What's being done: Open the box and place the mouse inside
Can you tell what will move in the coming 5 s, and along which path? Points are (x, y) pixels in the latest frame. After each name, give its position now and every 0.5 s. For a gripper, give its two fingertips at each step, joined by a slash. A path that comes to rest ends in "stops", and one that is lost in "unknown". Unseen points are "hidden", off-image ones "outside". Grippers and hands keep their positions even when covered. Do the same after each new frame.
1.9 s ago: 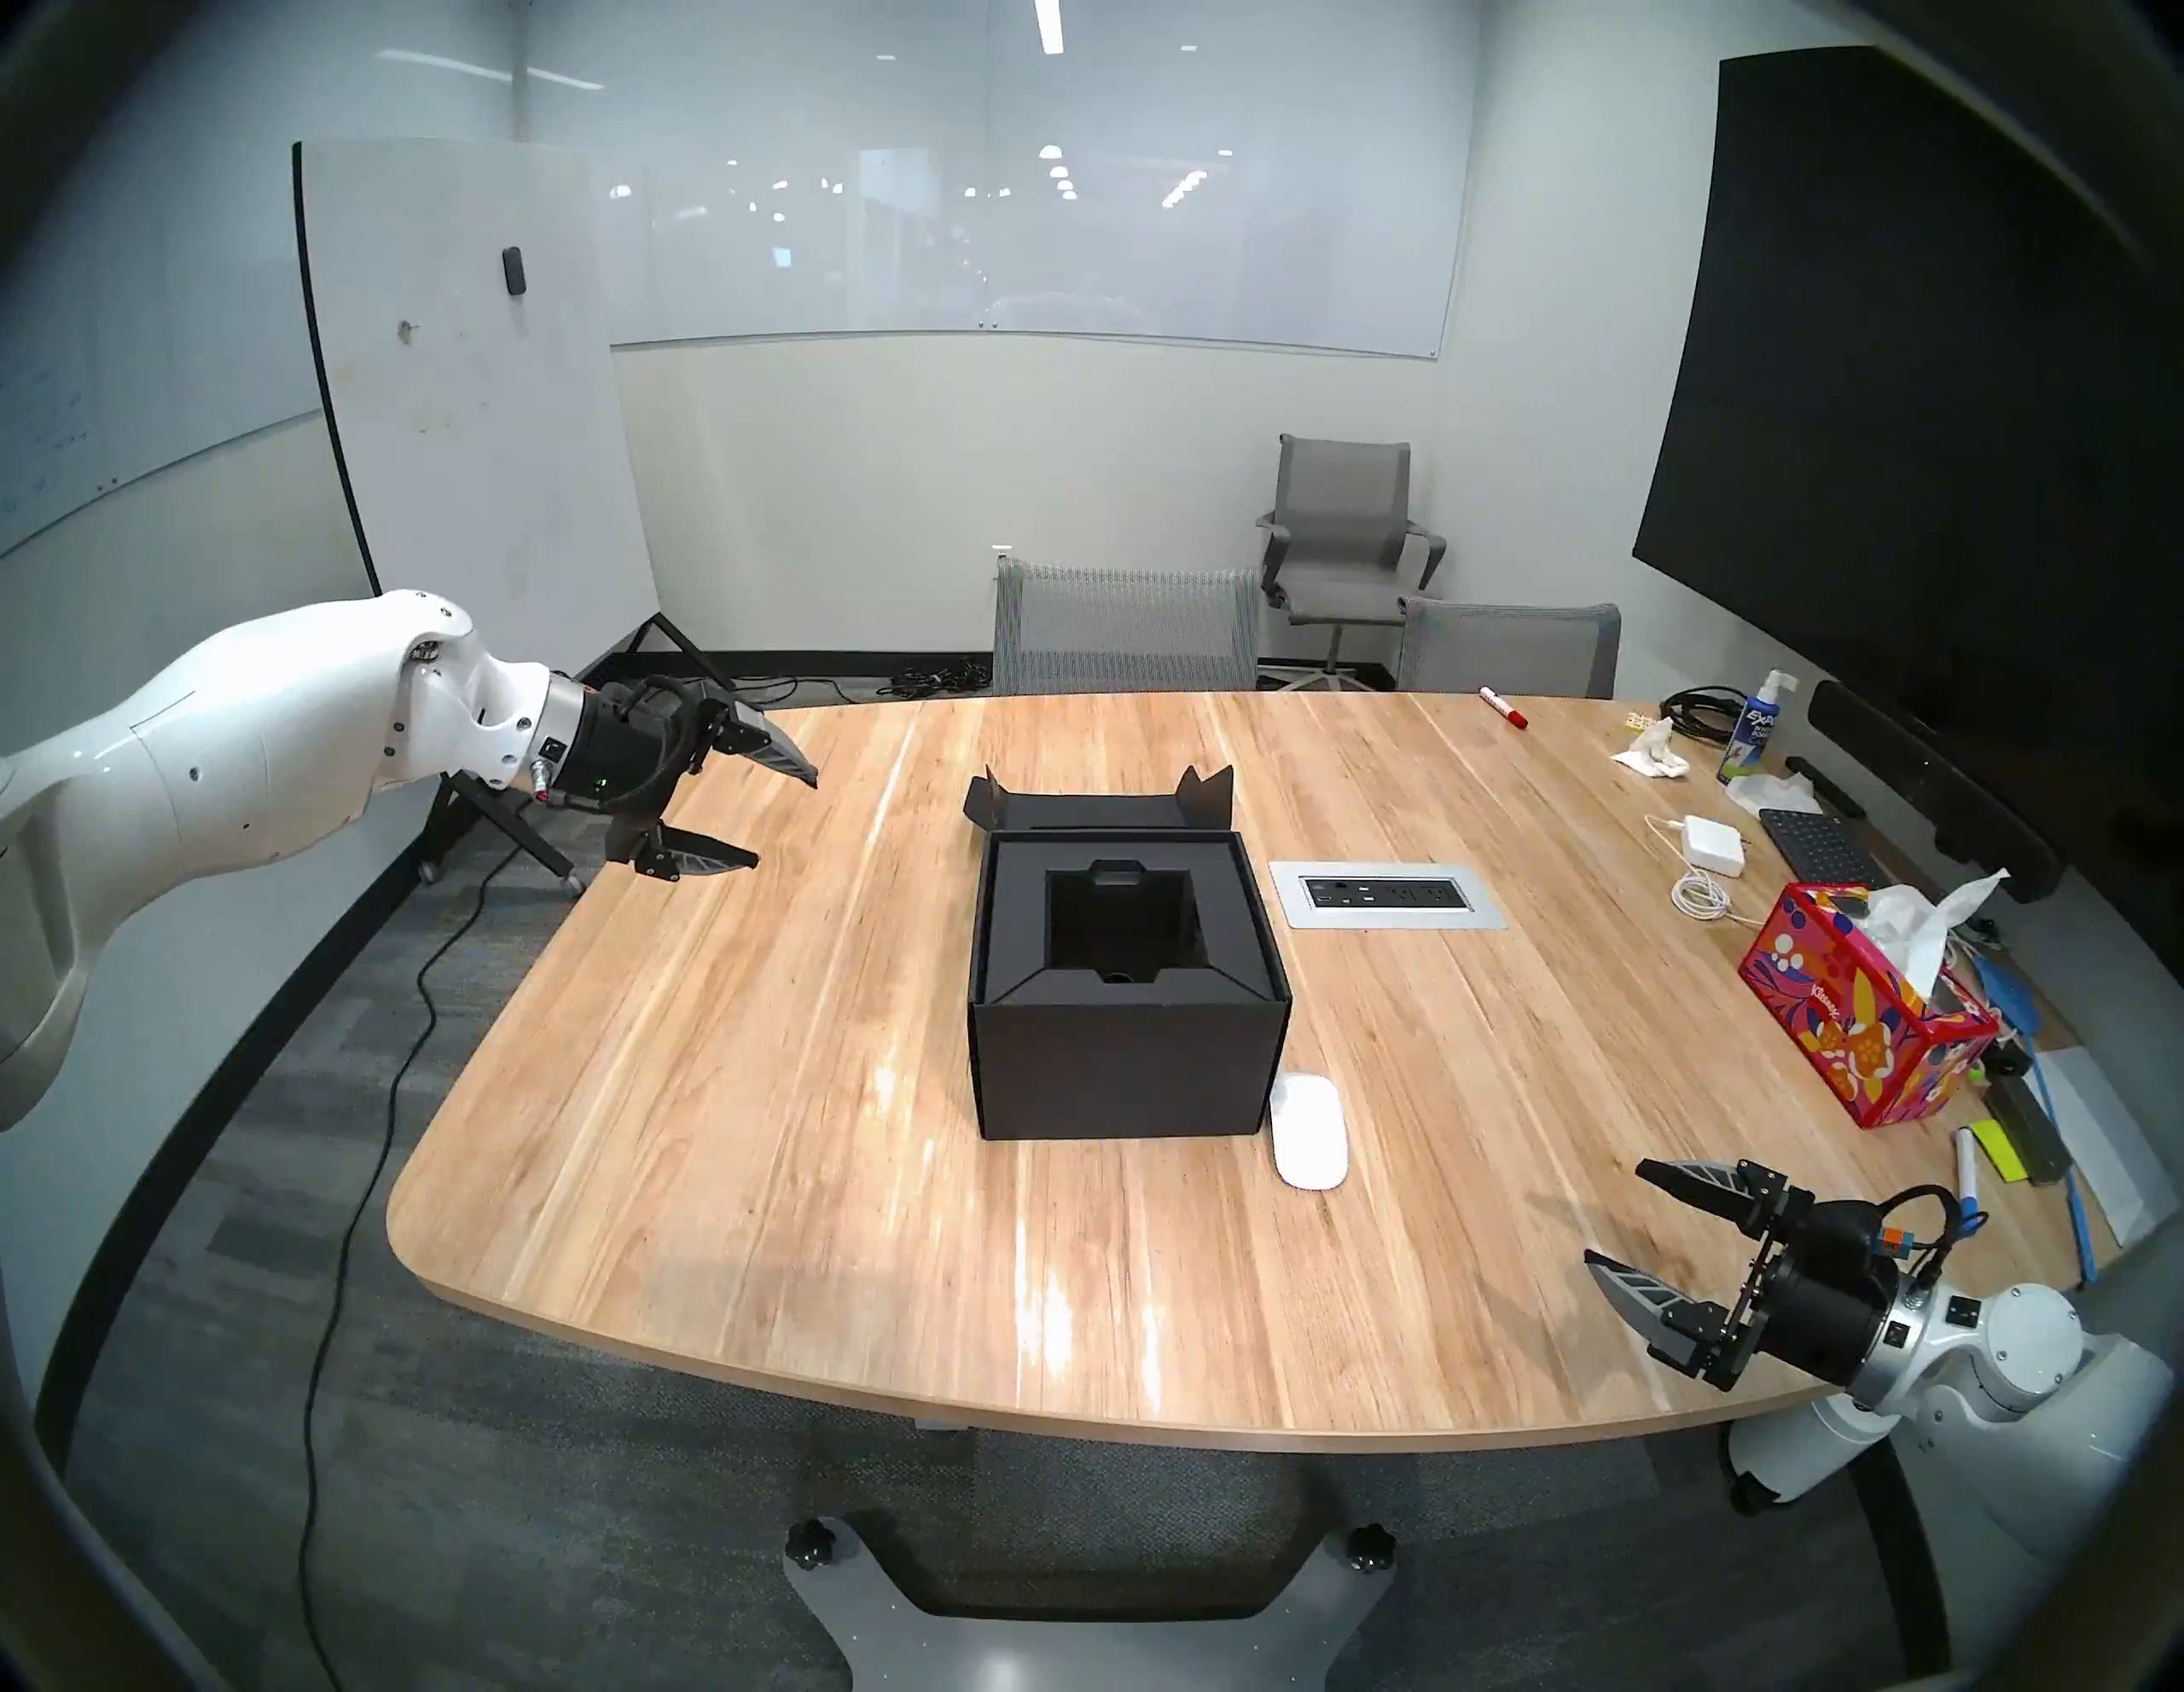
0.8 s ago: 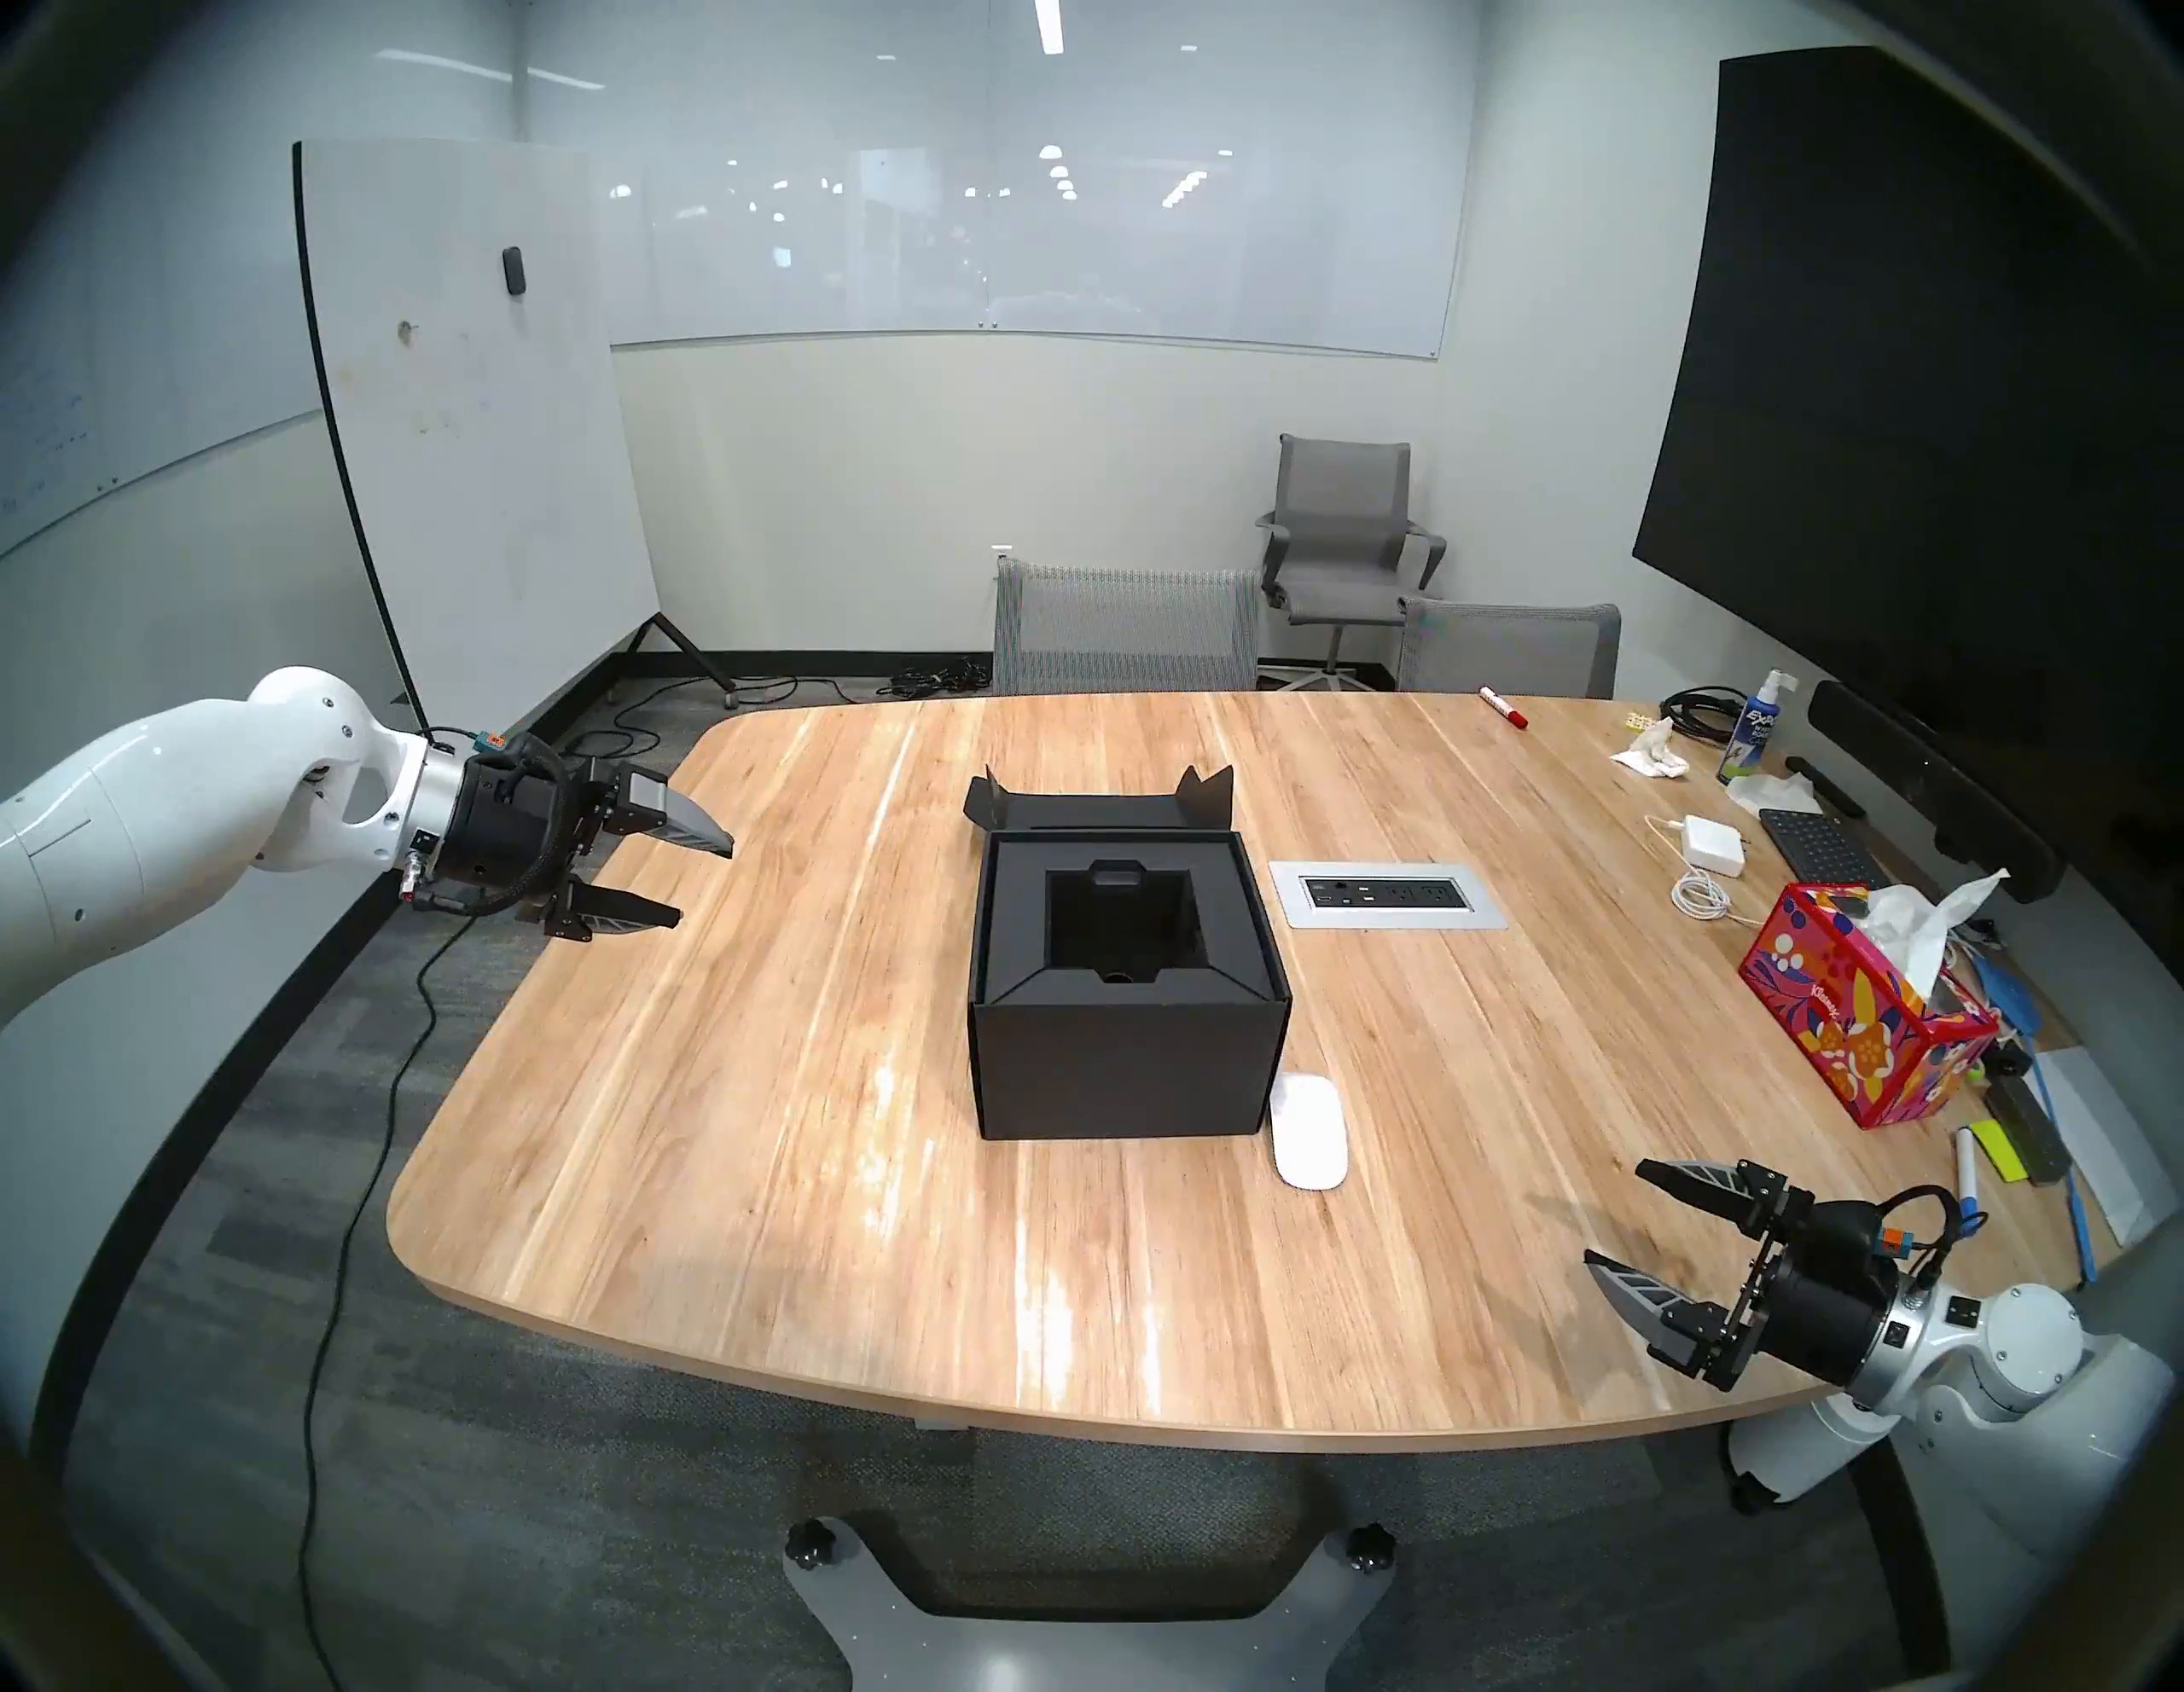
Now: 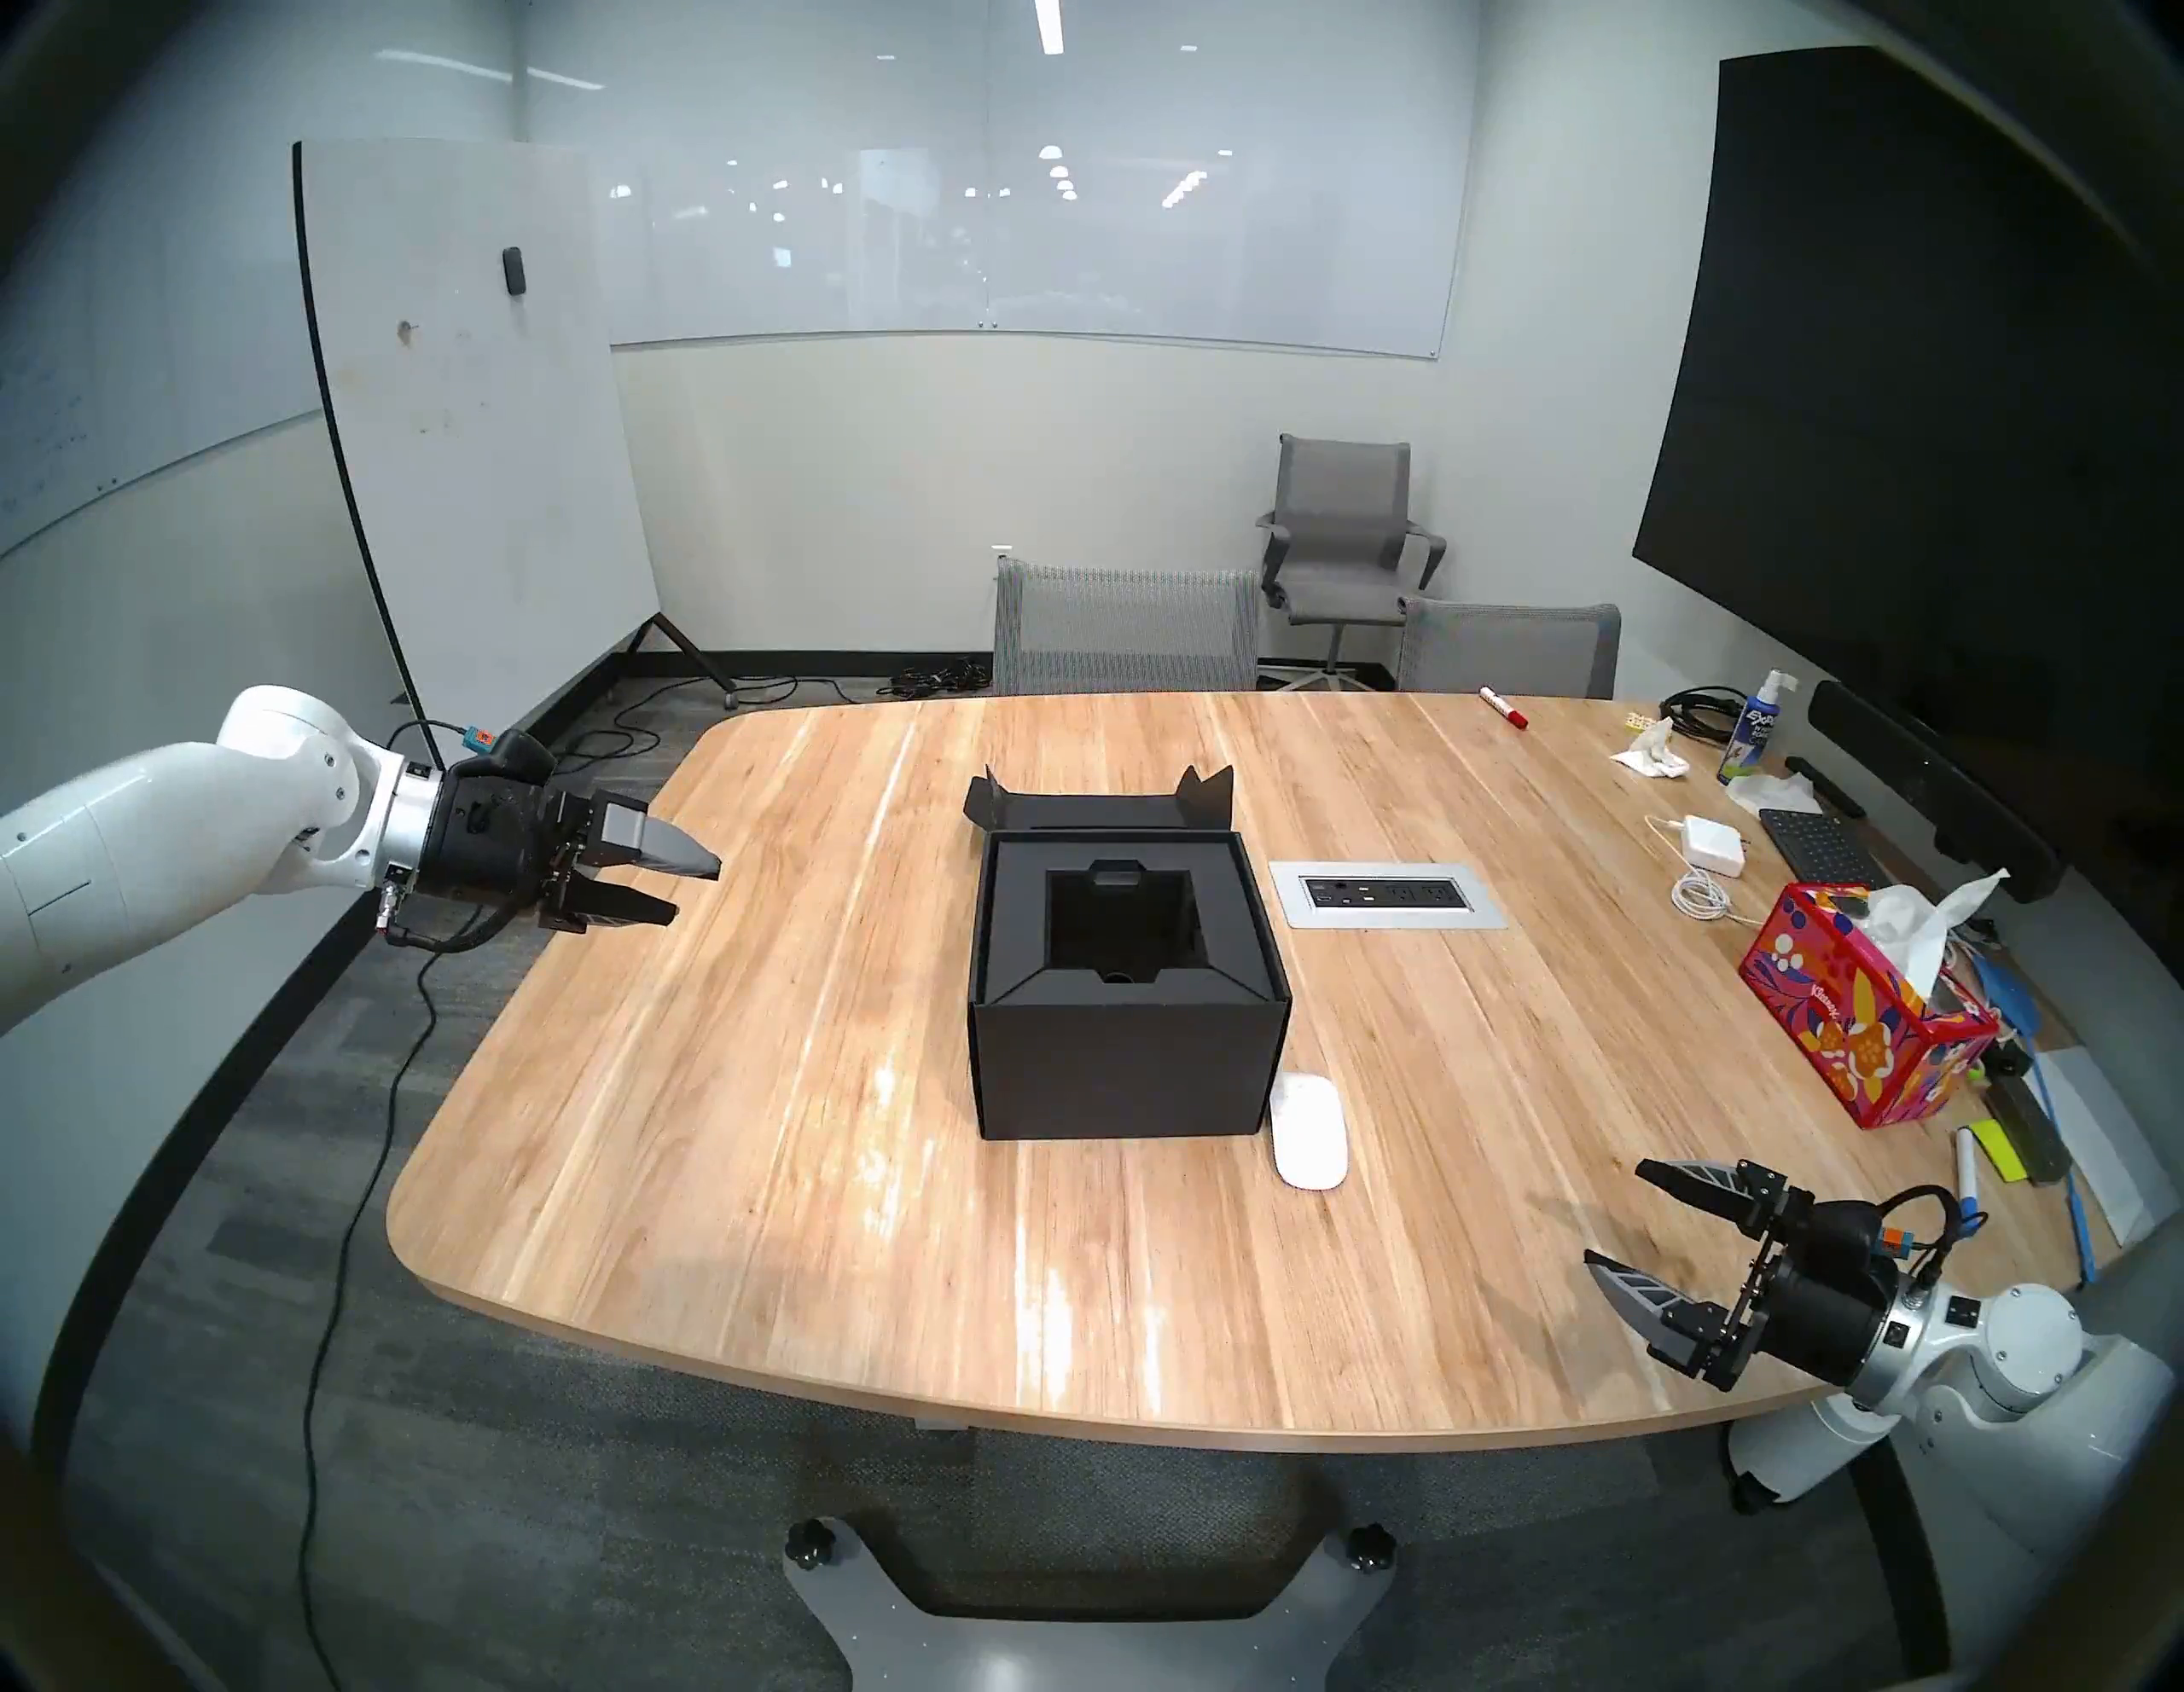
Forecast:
robot's left gripper: (678, 906)/(717, 864) (657, 891)/(684, 867) (648, 918)/(650, 926) (639, 929)/(614, 962) (674, 931)/(656, 972) (667, 928)/(653, 969) stops

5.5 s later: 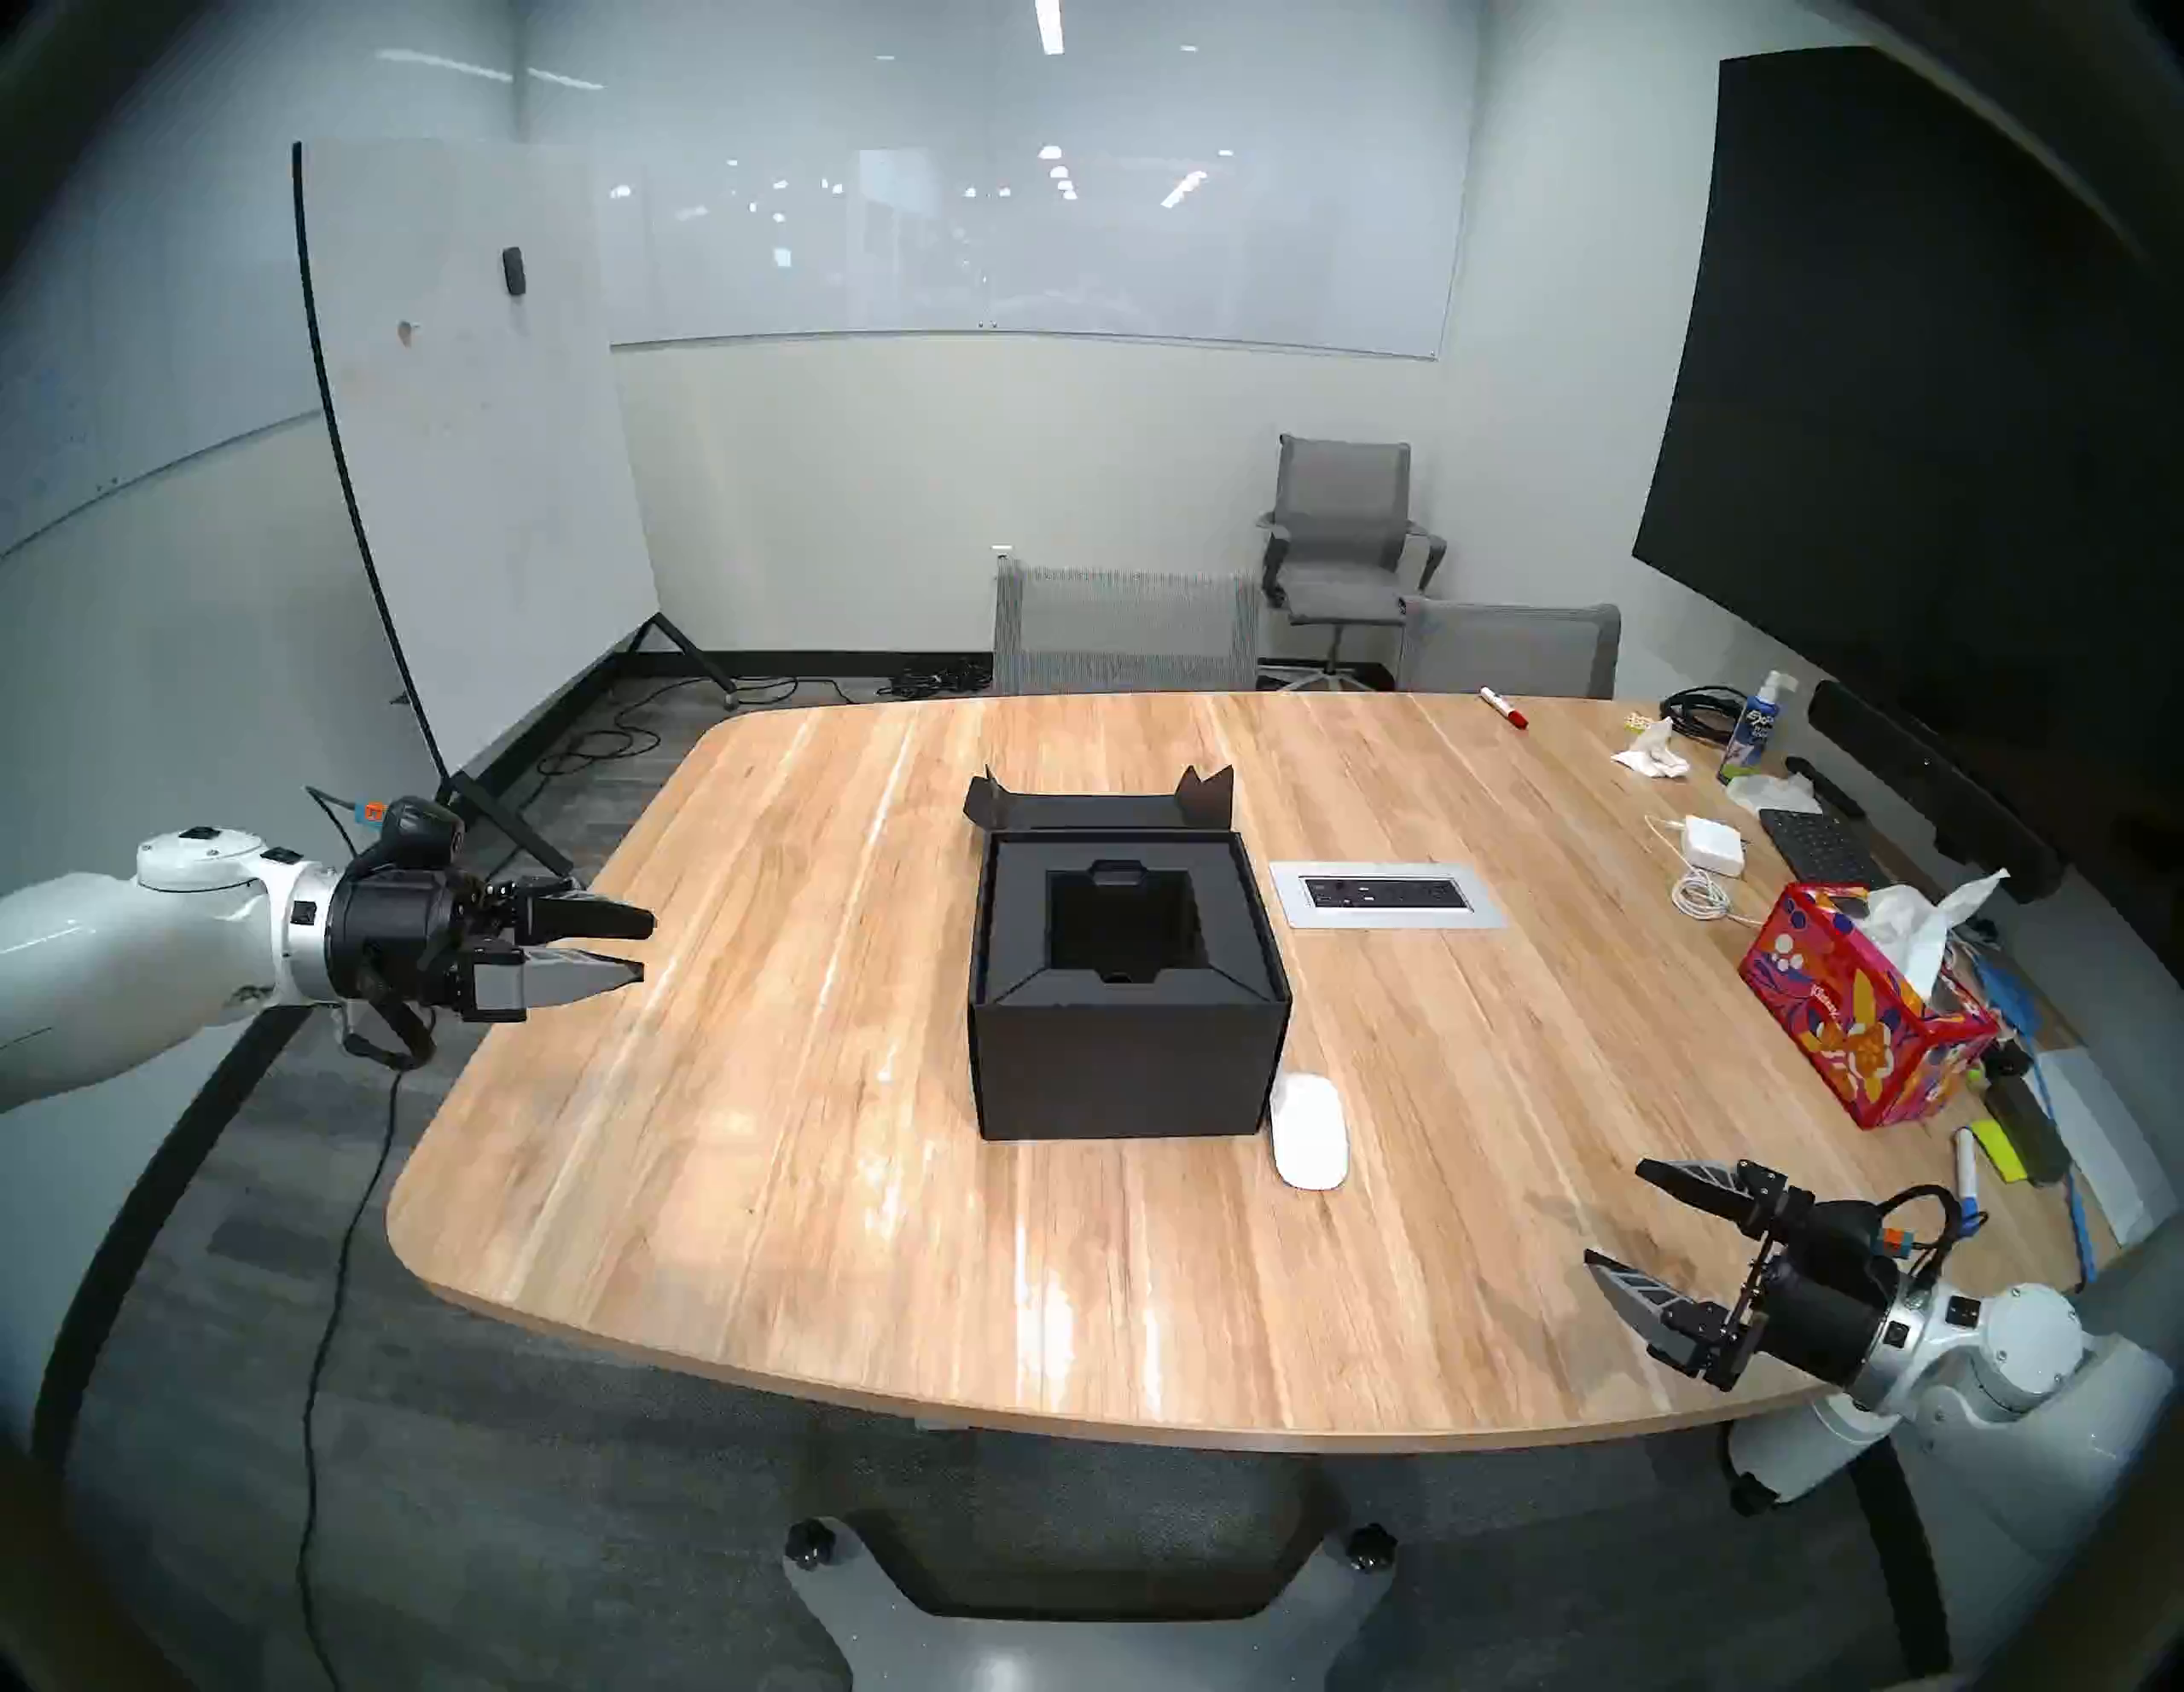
robot's right gripper: (1629, 1172)/(1580, 1252) (1629, 1172)/(1580, 1252) (1621, 1174)/(1575, 1256) (1564, 1168)/(1525, 1258) (1539, 1143)/(1500, 1228) (1513, 1121)/(1477, 1202) (1476, 1109)/(1443, 1192) (1445, 1093)/(1415, 1177) (1408, 1081)/(1384, 1164) (1381, 1080)/(1366, 1162) (1370, 1113)/(1370, 1116)

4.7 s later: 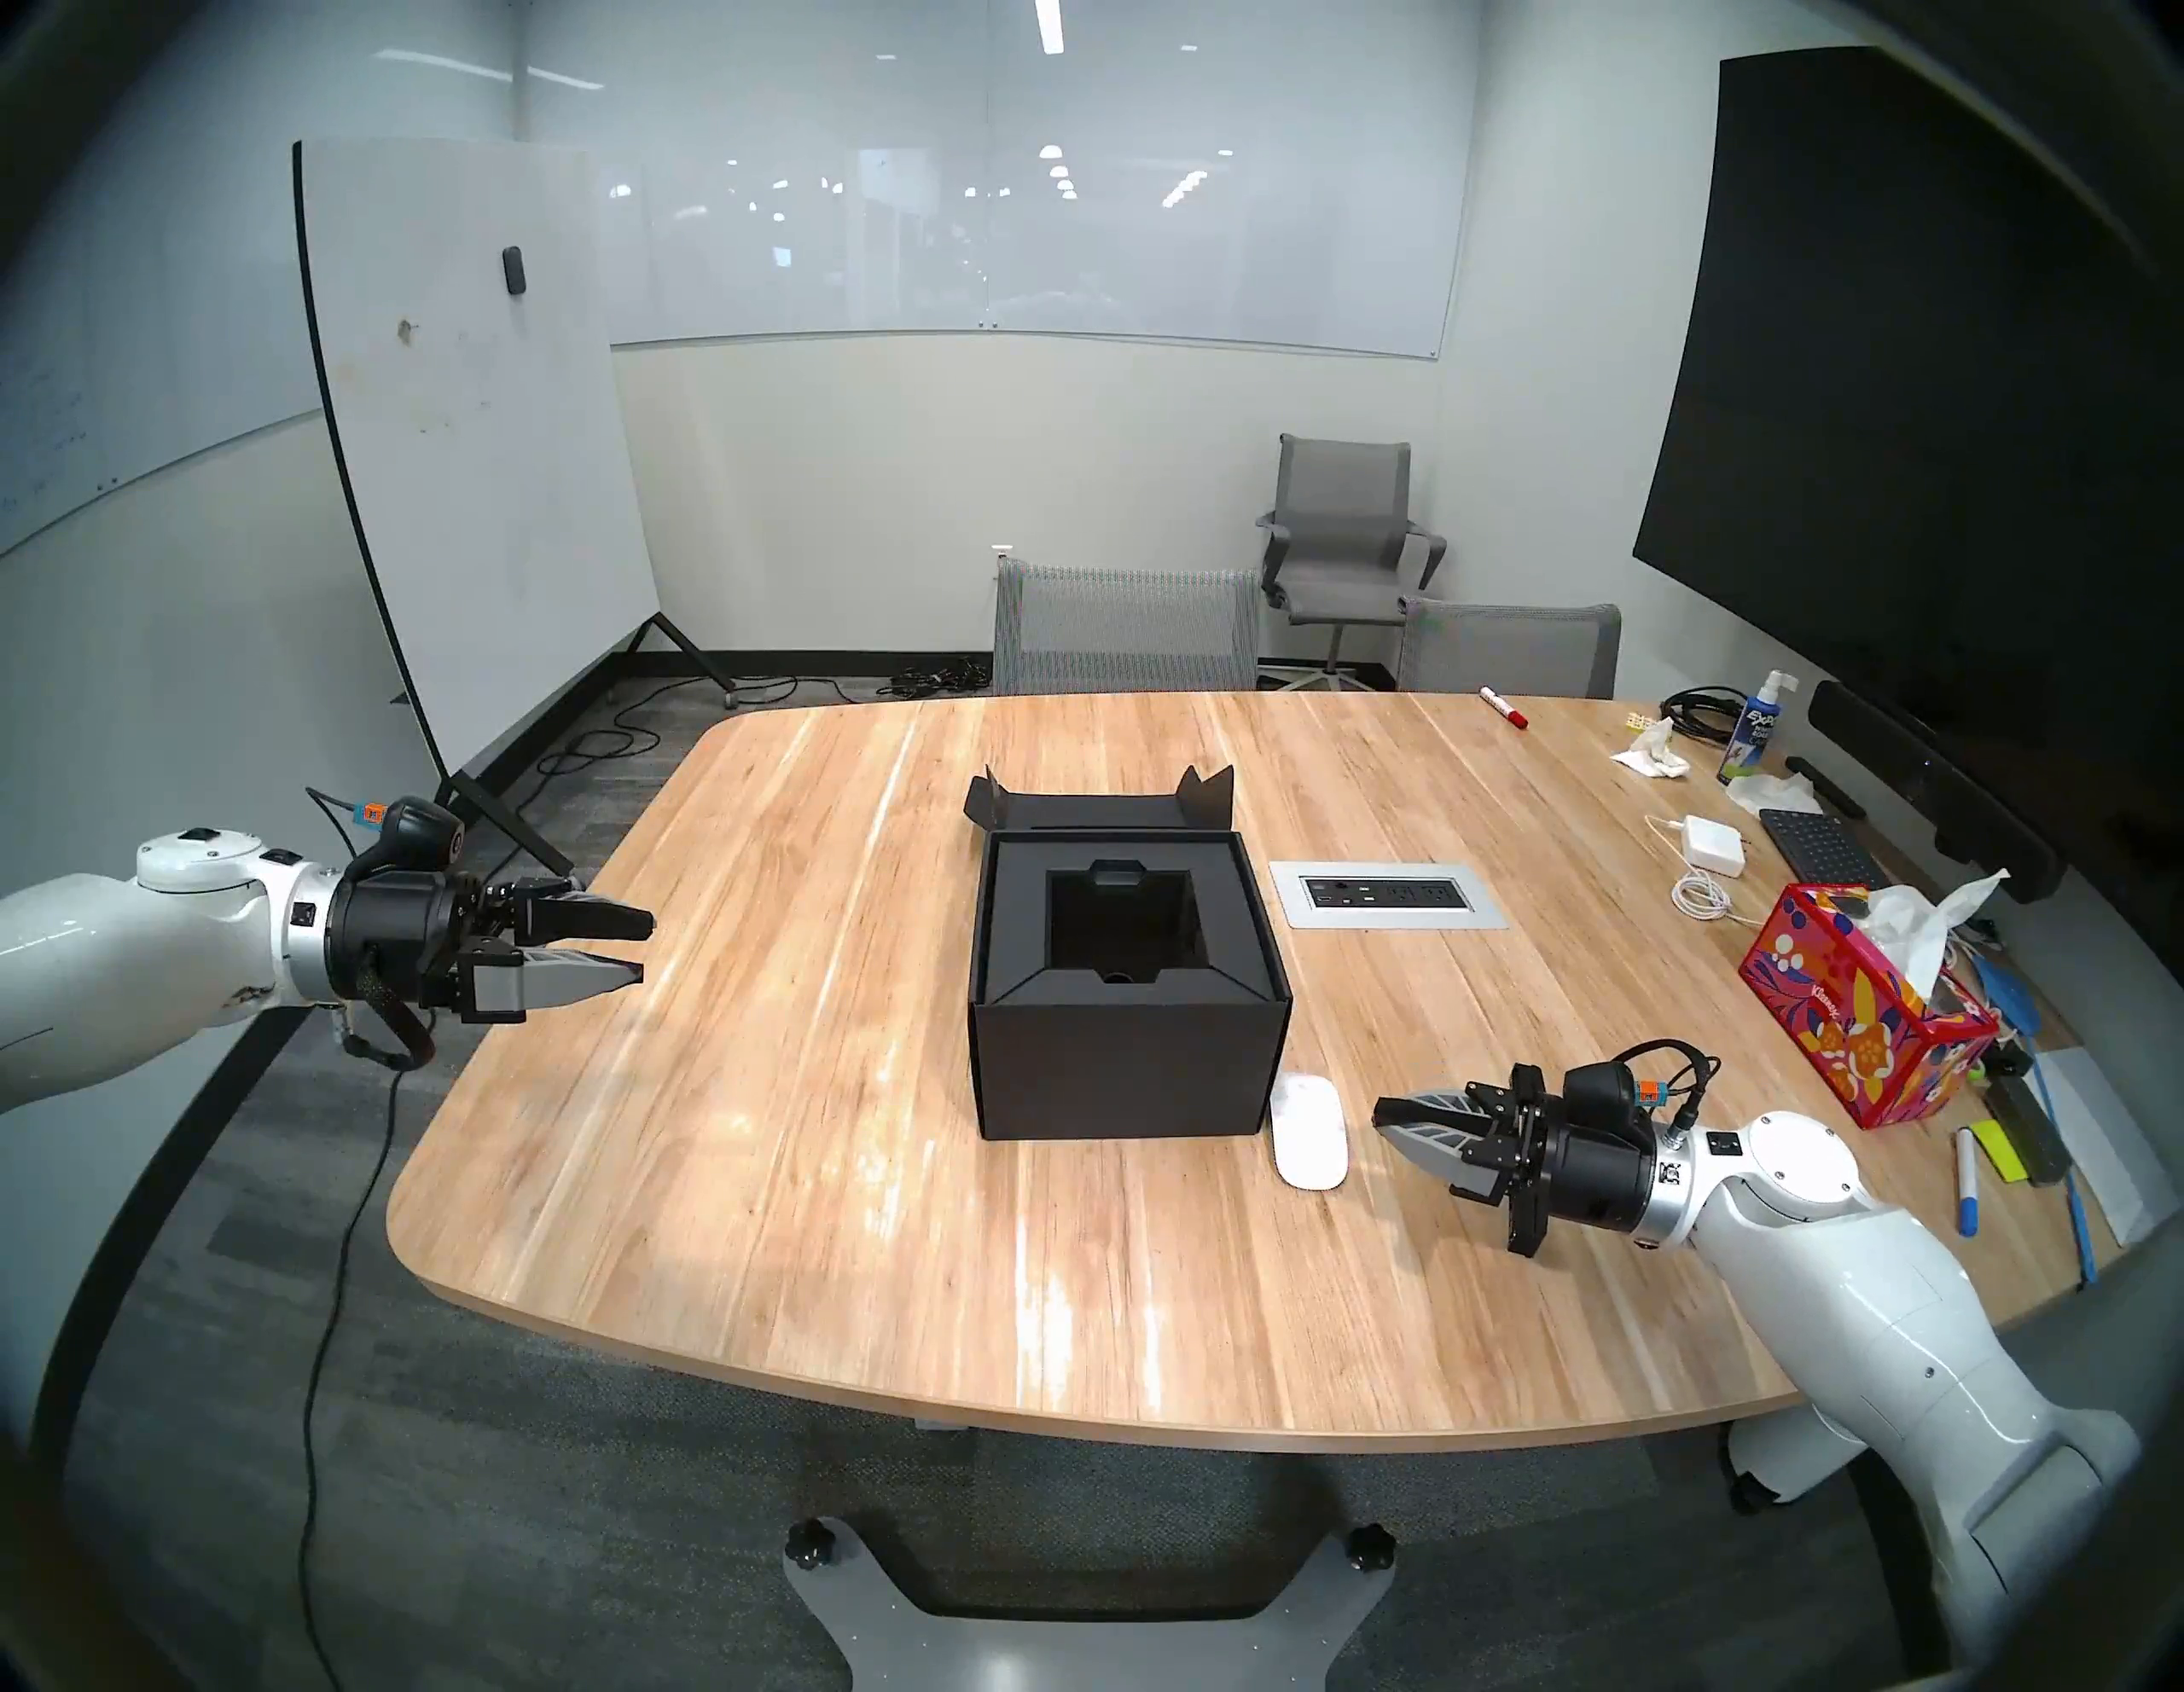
robot's right gripper: (1373, 1102)/(1369, 1129) (1371, 1121)/(1371, 1124) (1372, 1134)/(1372, 1138) (1375, 1127)/(1374, 1130) (1375, 1123)/(1375, 1126) (1375, 1123)/(1375, 1126) (1361, 1108)/(1361, 1111) (1350, 1081)/(1350, 1084) (1330, 1075)/(1330, 1077) (1305, 1070)/(1305, 1073) (1294, 1094)/(1295, 1096)

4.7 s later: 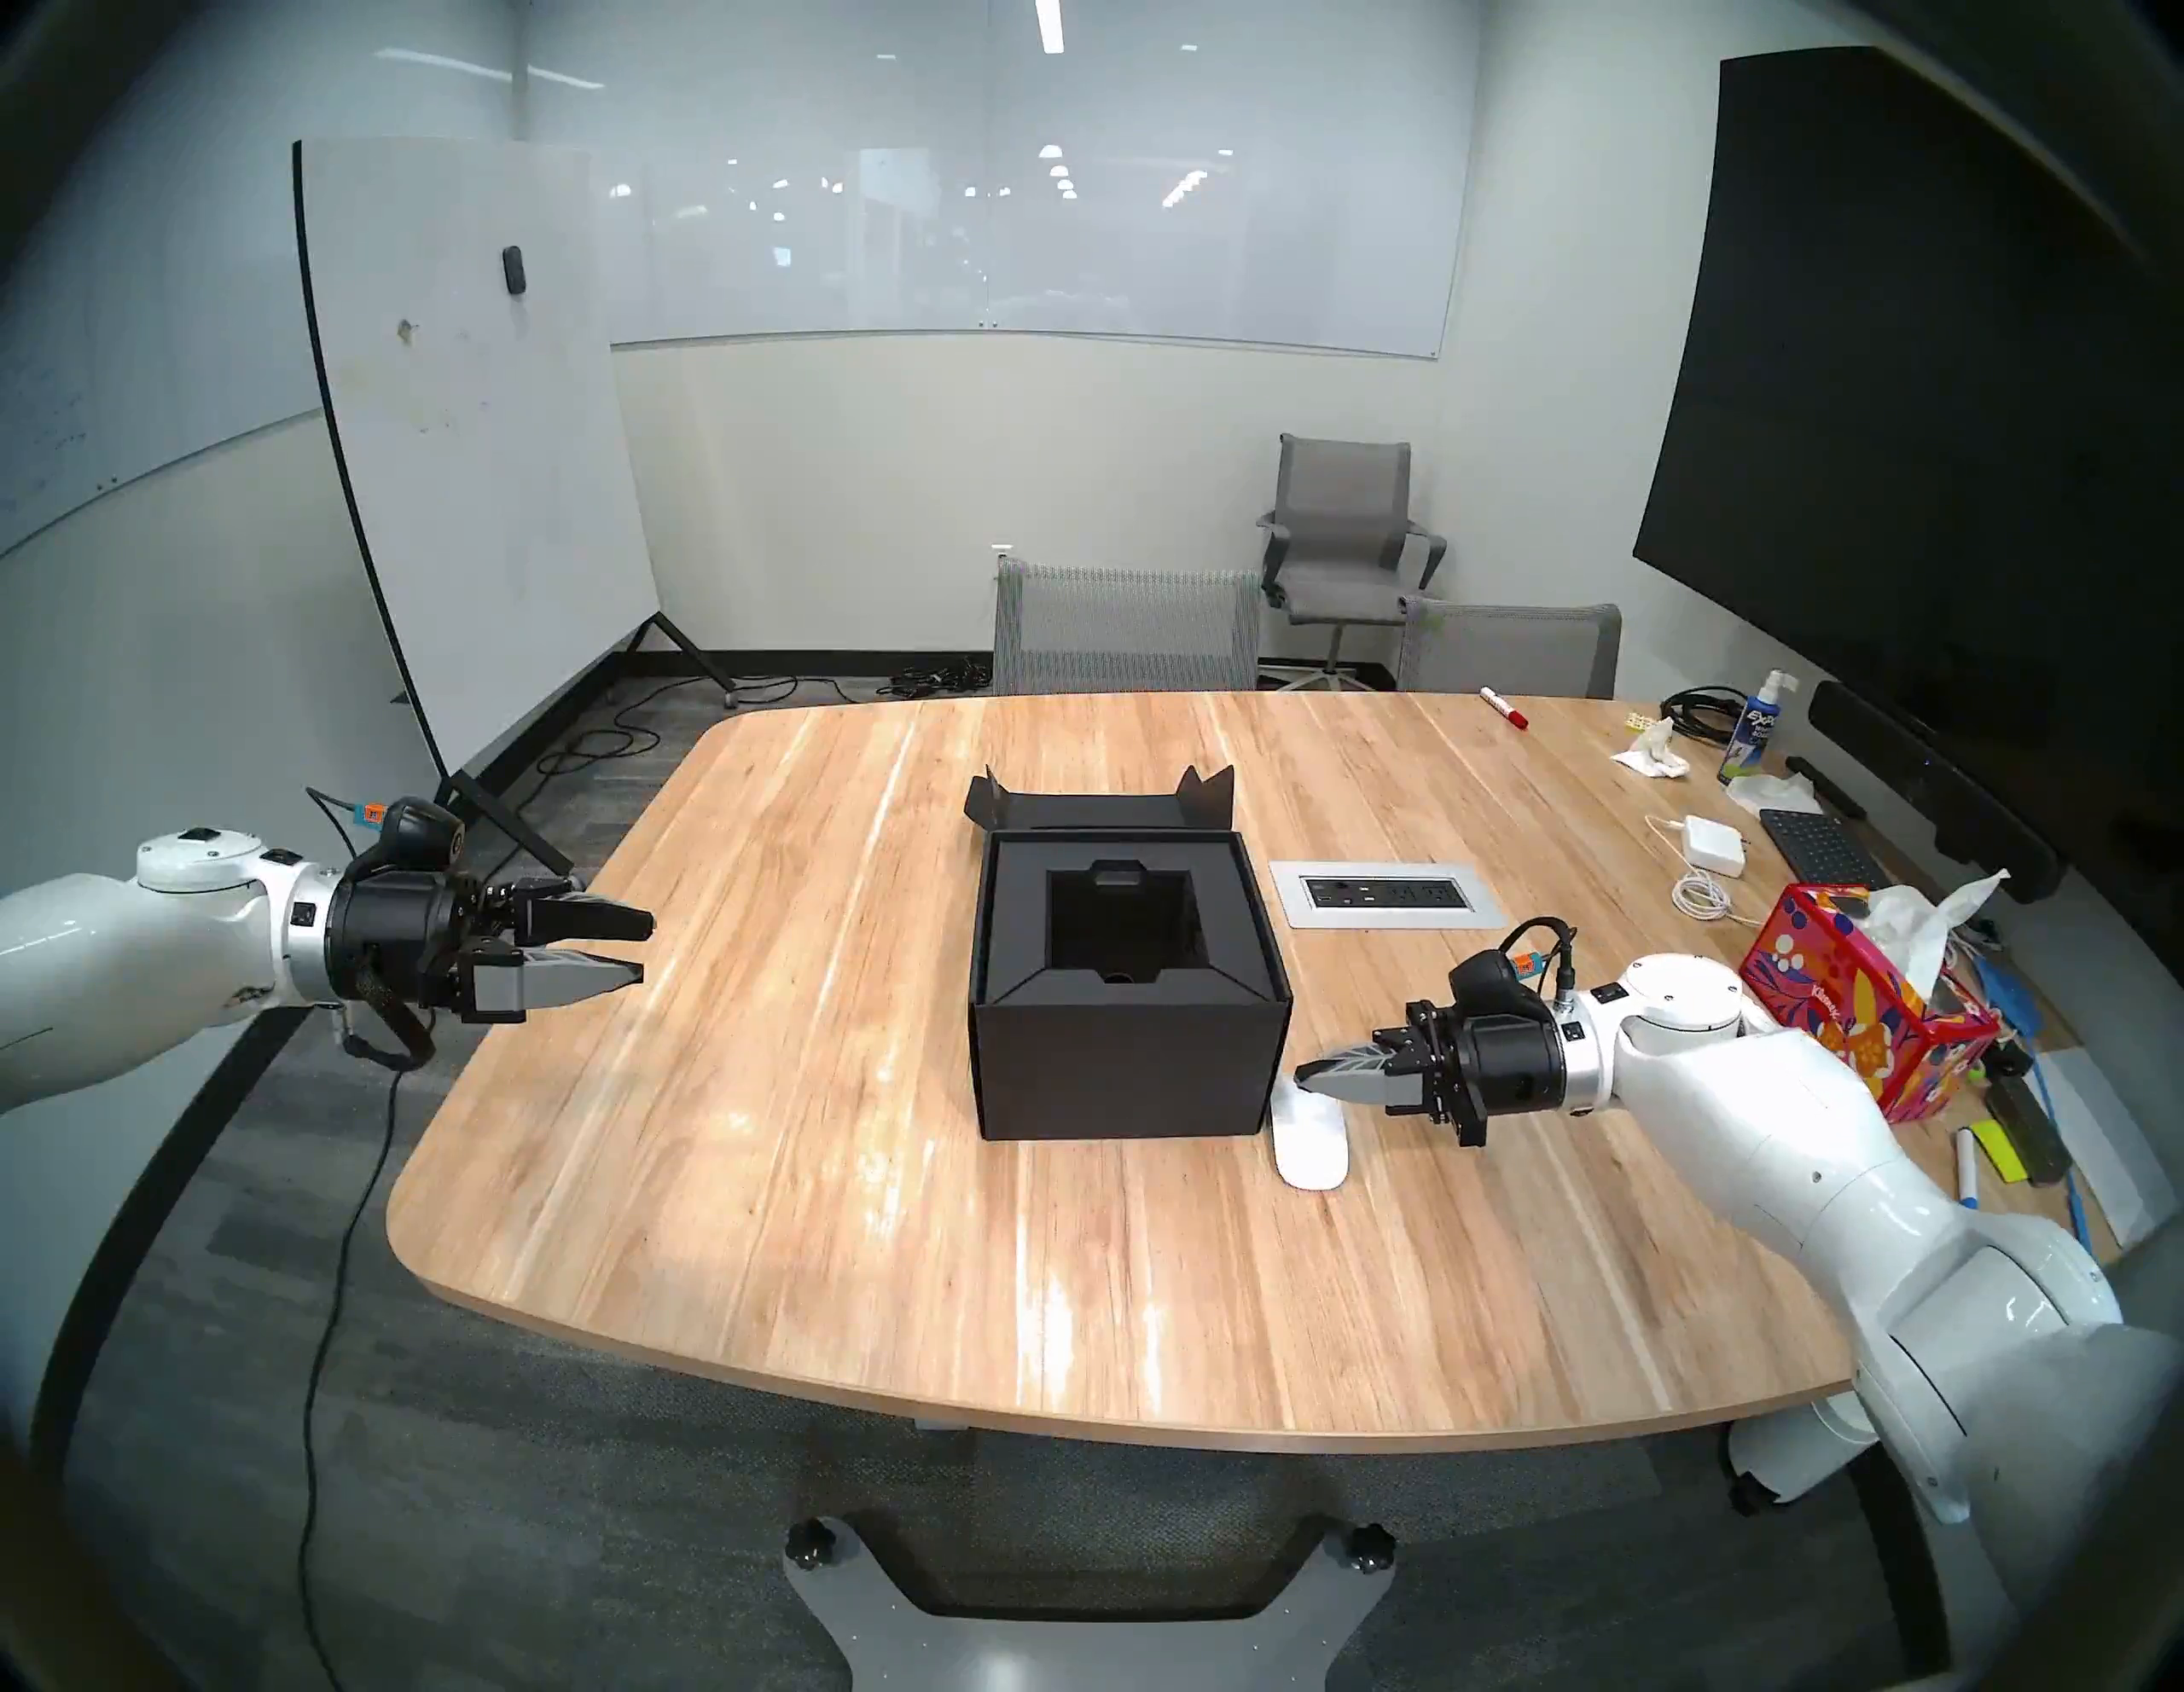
robot's right gripper: (1298, 1077)/(1299, 1079) (1297, 1103)/(1297, 1105) (1325, 1092)/(1325, 1095) (1293, 1118)/(1294, 1120) (1300, 1129)/(1300, 1131) (1298, 1127)/(1298, 1129) (1291, 1124)/(1292, 1127) (1285, 1121)/(1286, 1123) (1272, 1123)/(1273, 1126) (1259, 1131)/(1260, 1133) (1269, 1145)/(1269, 1146)

